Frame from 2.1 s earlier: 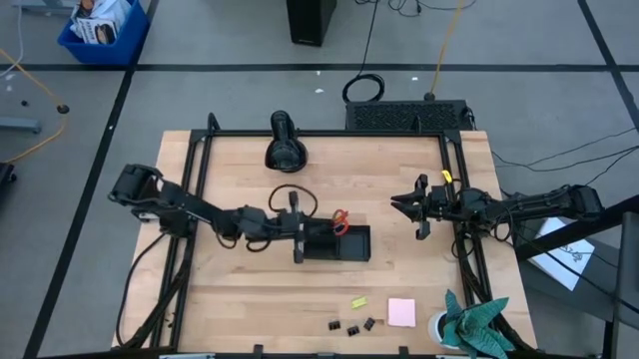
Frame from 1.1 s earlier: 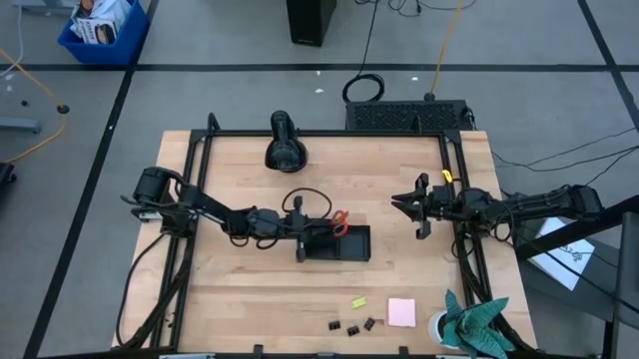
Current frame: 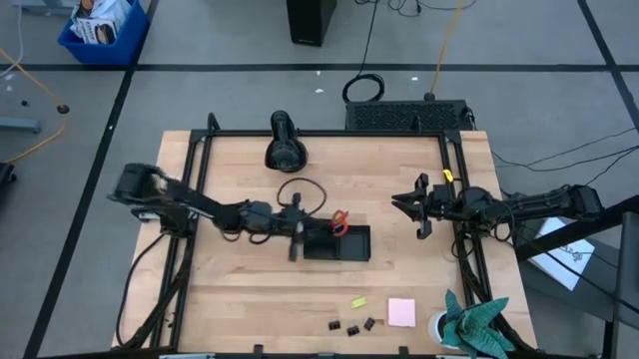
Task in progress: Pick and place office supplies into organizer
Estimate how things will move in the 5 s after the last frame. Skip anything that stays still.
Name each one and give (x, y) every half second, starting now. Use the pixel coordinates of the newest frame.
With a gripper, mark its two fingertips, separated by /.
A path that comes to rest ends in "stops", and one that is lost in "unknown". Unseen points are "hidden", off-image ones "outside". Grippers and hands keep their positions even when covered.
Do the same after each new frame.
robot's left gripper: (327, 226)/(327, 234) (273, 249)/(273, 249) (268, 242)/(268, 242) (271, 238)/(271, 238) stops
robot's right gripper: (394, 201)/(394, 197) (391, 203)/(392, 200) (390, 208)/(390, 204) (398, 200)/(398, 196) (366, 218)/(366, 213) (351, 272)/(348, 256) (346, 313)/(341, 296) (337, 323)/(335, 307) (334, 325)/(332, 310) (333, 328)/(331, 313) (334, 331)/(332, 322)

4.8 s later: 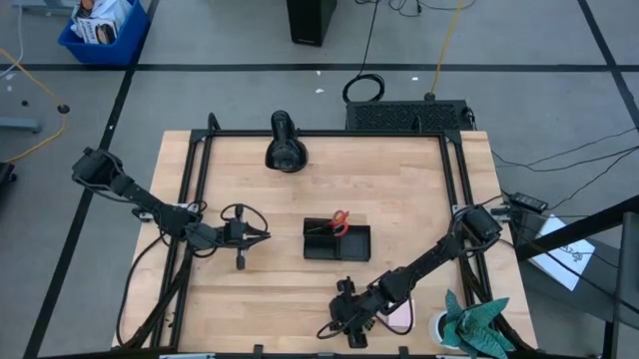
black binder clip: (334, 325) (332, 324) (320, 290) hidden hidden hidden hidden hidden hidden hidden (323, 257)
robot's right gripper: (333, 330)/(331, 318) (331, 328)/(331, 327) (318, 284)/(318, 283) (313, 253)/(313, 253) (317, 251)/(317, 251) (320, 251)/(320, 251) (322, 253)/(322, 253) (321, 255)/(321, 255) (320, 258)/(321, 253) (329, 284)/(328, 279) (348, 324)/(345, 314)

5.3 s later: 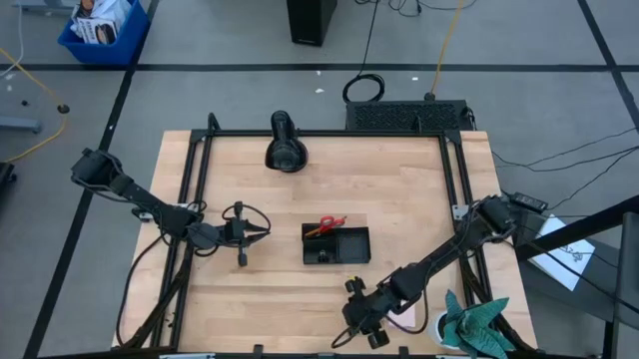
black binder clip: (353, 330) (353, 330) (345, 318) (329, 287) (317, 258) (313, 255) stops
robot's right gripper: (351, 330)/(347, 319) (352, 336)/(348, 328) (349, 329)/(349, 328) (327, 284)/(327, 284) (314, 259)/(314, 259) (312, 253)/(312, 253) (314, 255)/(314, 255) (314, 256)/(315, 254) (320, 263)/(320, 258) (361, 319)/(357, 311) (366, 324)/(361, 314)

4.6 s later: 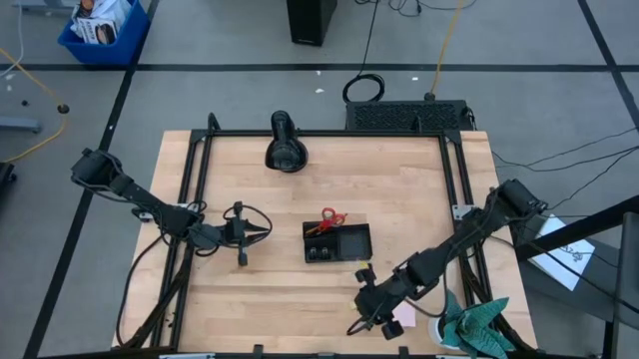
black binder clip: (369, 324) (369, 324) (366, 322) (352, 309) (337, 296) (324, 282) (317, 260) (315, 251) stops
robot's right gripper: (362, 322)/(358, 312) (367, 326)/(362, 317) (368, 328)/(364, 321) (365, 330)/(363, 324) (361, 326)/(361, 325) (318, 275)/(318, 275) (313, 252)/(313, 252) (311, 256)/(312, 252) (324, 257)/(324, 252) (355, 224)/(355, 224) (357, 207)/(357, 207)

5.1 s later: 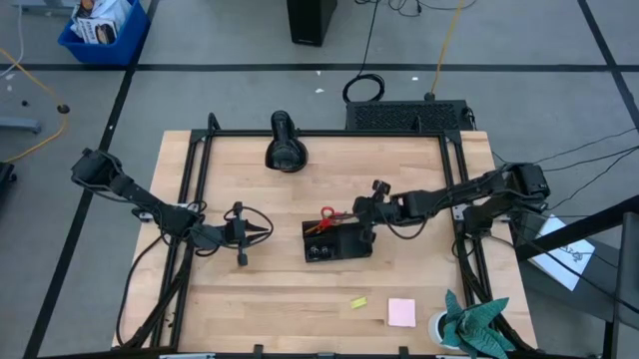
yellow eraser: (358, 302) (358, 302) (358, 302) (358, 302) (358, 302) (358, 302) (358, 302) (358, 302) (358, 301) (352, 299) (328, 292)
robot's right gripper: (356, 208)/(356, 208) (359, 217)/(359, 217) (360, 223)/(360, 223) (363, 211)/(363, 211) (356, 260)/(355, 255) (361, 305)/(356, 291) (358, 309)/(353, 295) (359, 308)/(356, 294) (361, 308)/(358, 294) (359, 304)/(358, 300) (343, 300)/(342, 298)

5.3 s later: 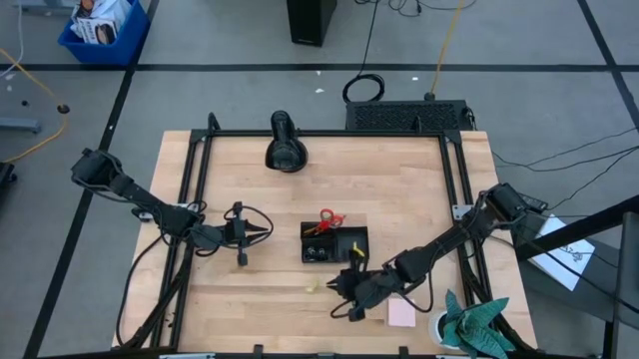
yellow eraser: (313, 287) (312, 287) (311, 287) (310, 287) (310, 287) (310, 287) (312, 279) (314, 265) (315, 253) stops
robot's right gripper: (327, 284)/(327, 283) (326, 292)/(326, 288) (312, 294)/(310, 284) (311, 294)/(308, 281) (309, 294)/(305, 280) (311, 290)/(309, 284) (312, 290)/(311, 286) (309, 274)/(308, 270) (313, 252)/(314, 248) (313, 254)/(314, 246) (313, 263)/(313, 254)

